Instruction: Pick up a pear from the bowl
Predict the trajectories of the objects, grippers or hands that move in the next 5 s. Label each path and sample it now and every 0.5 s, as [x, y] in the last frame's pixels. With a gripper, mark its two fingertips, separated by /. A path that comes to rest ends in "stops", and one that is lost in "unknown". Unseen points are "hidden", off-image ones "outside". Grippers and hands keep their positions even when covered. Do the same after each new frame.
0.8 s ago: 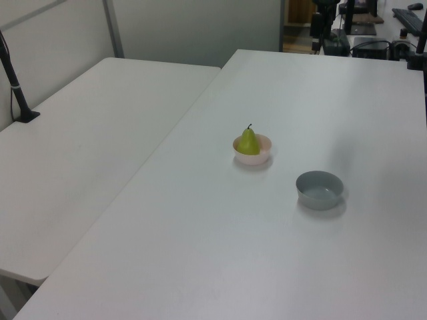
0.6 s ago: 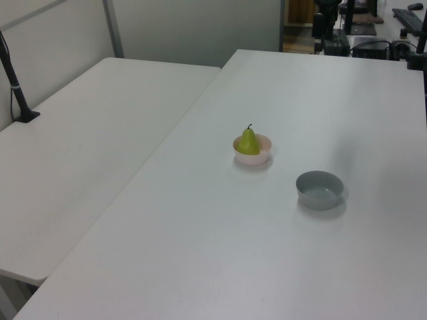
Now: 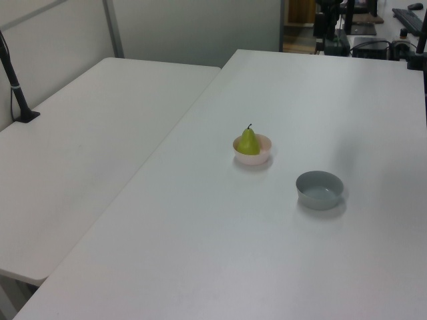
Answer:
green pear: [249, 143] [249, 143] [249, 143] [249, 143] [249, 143] [249, 143] [248, 143] [245, 128] [253, 101] [274, 78] [286, 85]
gripper: [330, 40]/[320, 50] [316, 46]/[307, 58] [279, 72]/[271, 86] [259, 111]/[251, 128] [257, 129]/[249, 148] [255, 131]/[248, 149] [254, 138]/[248, 154] [249, 131]/[243, 145] [257, 91]/[249, 103] [283, 69]/[275, 79] [291, 81]/[284, 92]

